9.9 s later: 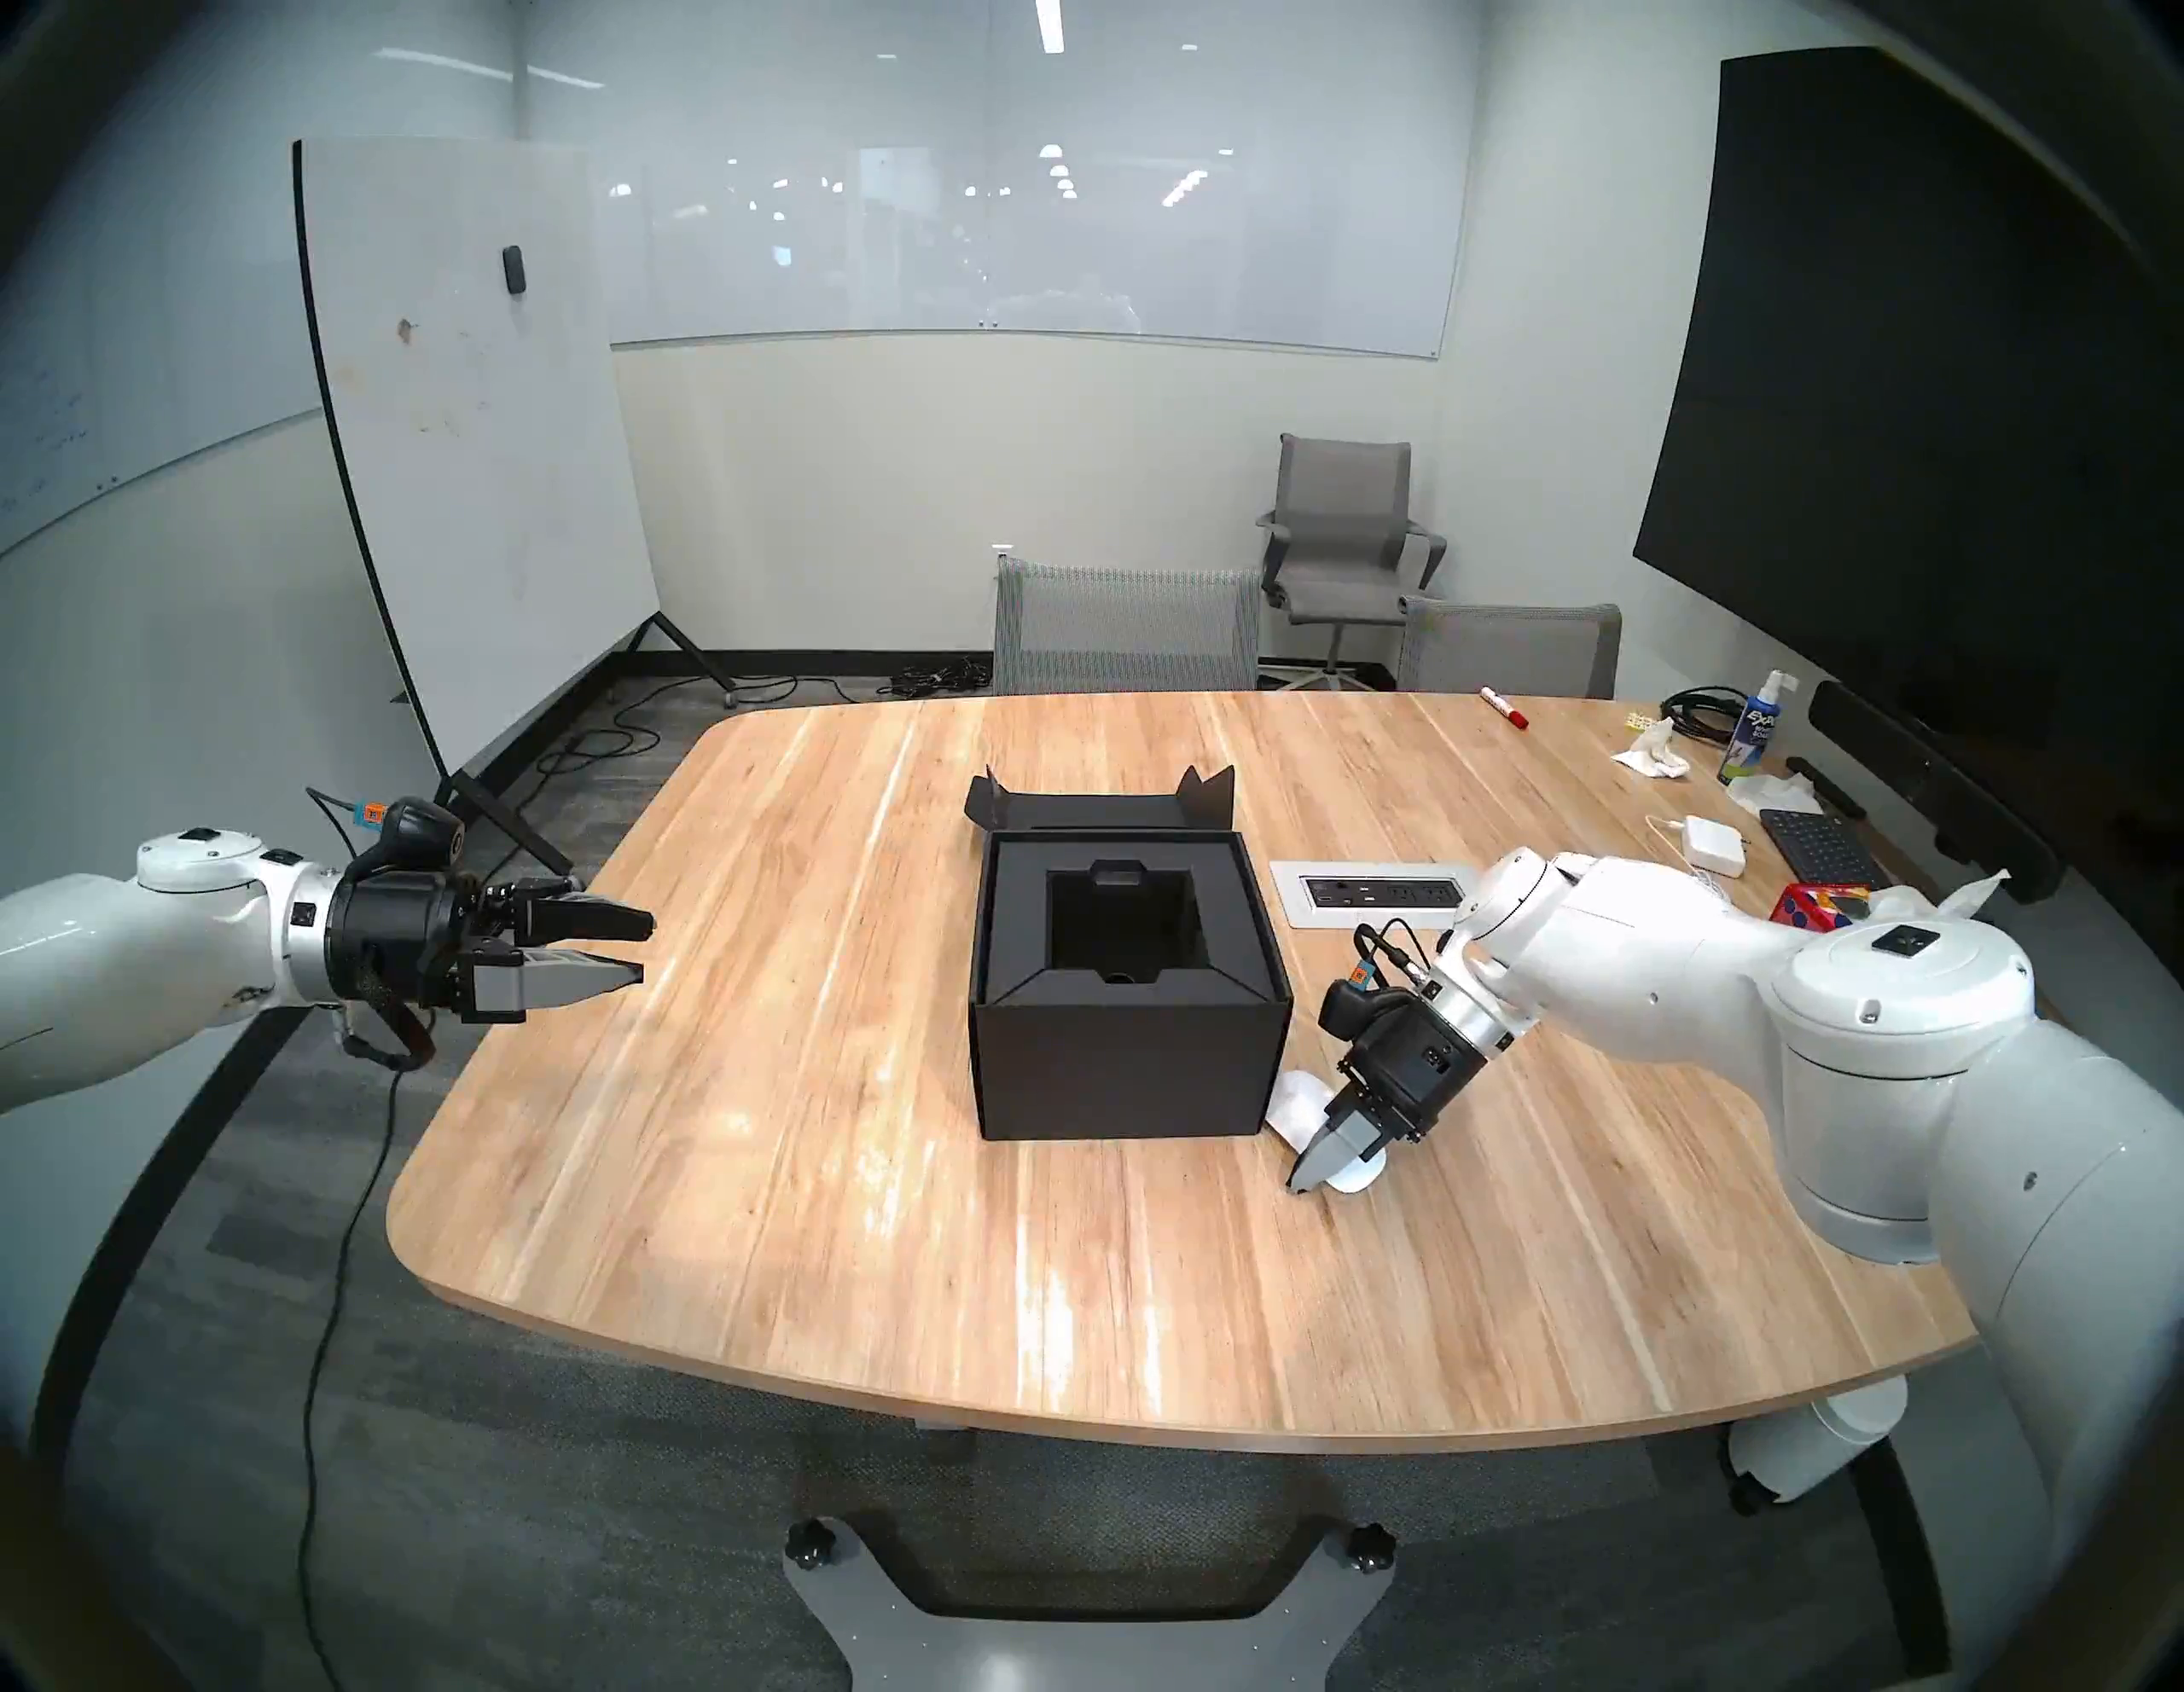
robot's right gripper: (1294, 1184)/(1294, 1185) (1276, 1139)/(1277, 1141) (1270, 1107)/(1271, 1109) (1301, 1149)/(1302, 1151) (1342, 1156)/(1342, 1158) (1362, 1147)/(1362, 1149) (1390, 1131)/(1390, 1133) (1411, 1126)/(1411, 1128) (1436, 1104)/(1435, 1106) (1435, 1063)/(1434, 1065) (1433, 1057)/(1432, 1059)

